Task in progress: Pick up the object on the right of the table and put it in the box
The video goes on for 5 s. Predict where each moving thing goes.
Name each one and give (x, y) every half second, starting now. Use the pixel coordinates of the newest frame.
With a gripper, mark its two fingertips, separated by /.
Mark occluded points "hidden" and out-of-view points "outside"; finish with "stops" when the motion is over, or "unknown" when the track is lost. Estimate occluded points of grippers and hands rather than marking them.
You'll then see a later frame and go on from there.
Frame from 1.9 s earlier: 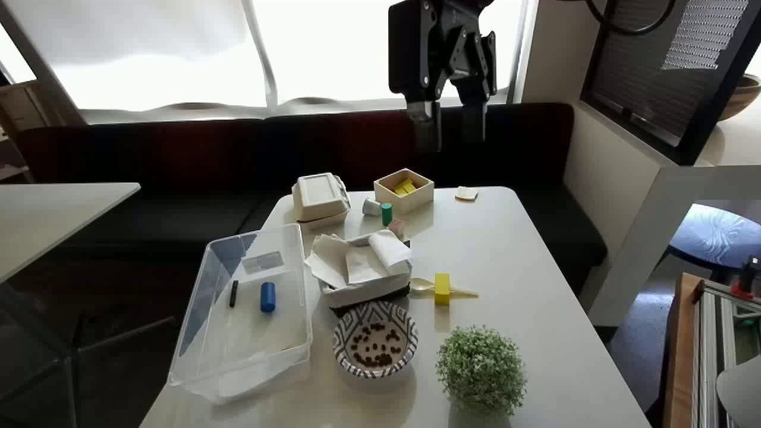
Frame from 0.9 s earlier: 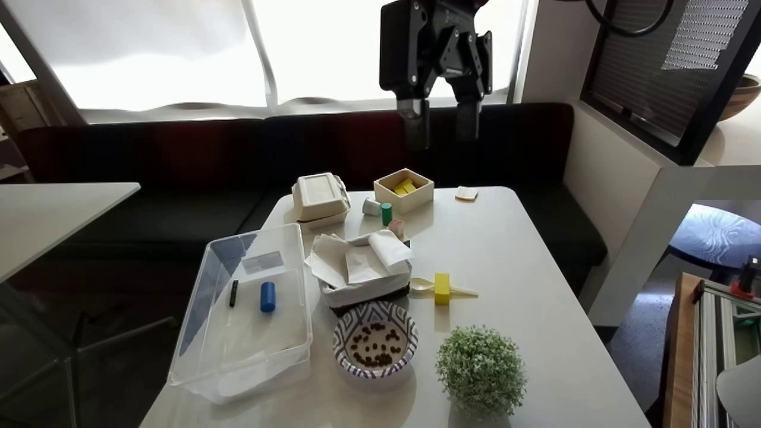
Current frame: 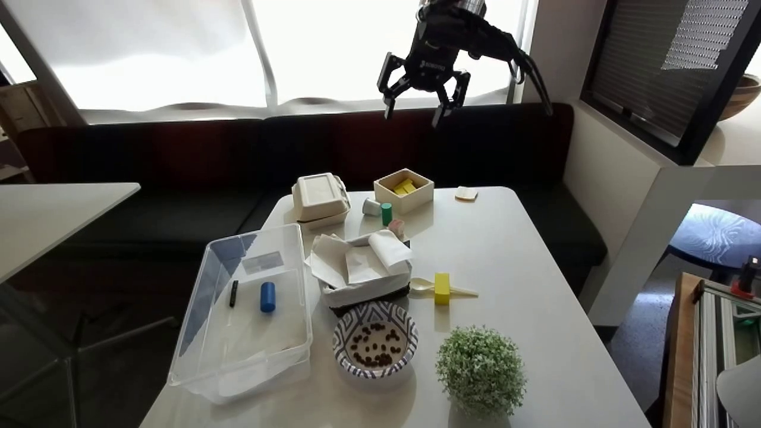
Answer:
gripper: (435, 126)/(391, 120) (460, 141)/(424, 134) (480, 144)/(448, 138) (478, 145)/(446, 138) (476, 164)/(446, 158) (478, 175)/(450, 171) (477, 181)/(449, 178) (480, 186)/(453, 184) (482, 190)/(455, 188) (477, 190)/(455, 189) (470, 188)/(458, 187)

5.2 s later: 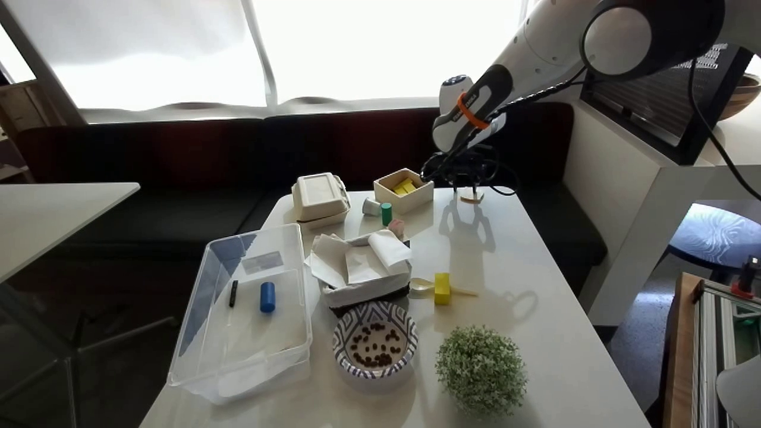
small white and orange packet: (471, 196) (472, 196) (472, 196) (472, 196) (472, 196) (472, 195) (469, 190) (455, 171) (438, 157) (416, 160) (407, 172)
gripper: (475, 190)/(457, 189) (477, 190)/(449, 187) (483, 186)/(455, 183) (492, 191)/(464, 188) (490, 195)/(461, 191) (489, 198)/(461, 194) (484, 196)/(463, 193) (476, 181)/(454, 179) (451, 155)/(428, 154) (427, 162)/(405, 160) (418, 174)/(397, 169)

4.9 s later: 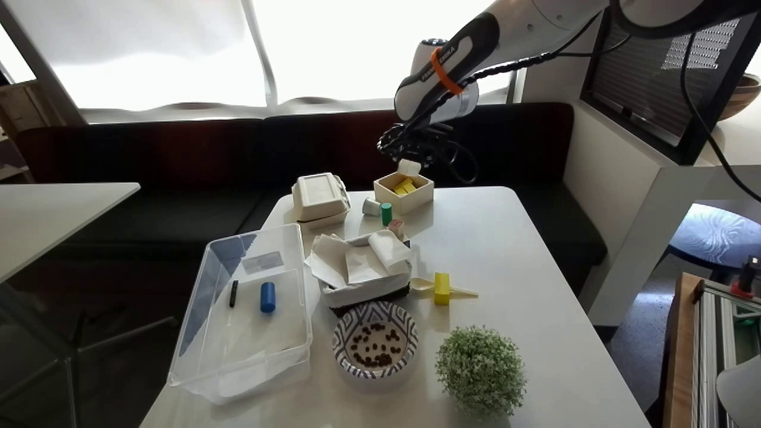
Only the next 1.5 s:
small white and orange packet: (409, 168) (402, 184) stops
gripper: (421, 171)/(399, 167) (419, 170)/(391, 164) (456, 155)/(424, 156) (503, 135)/(468, 147)

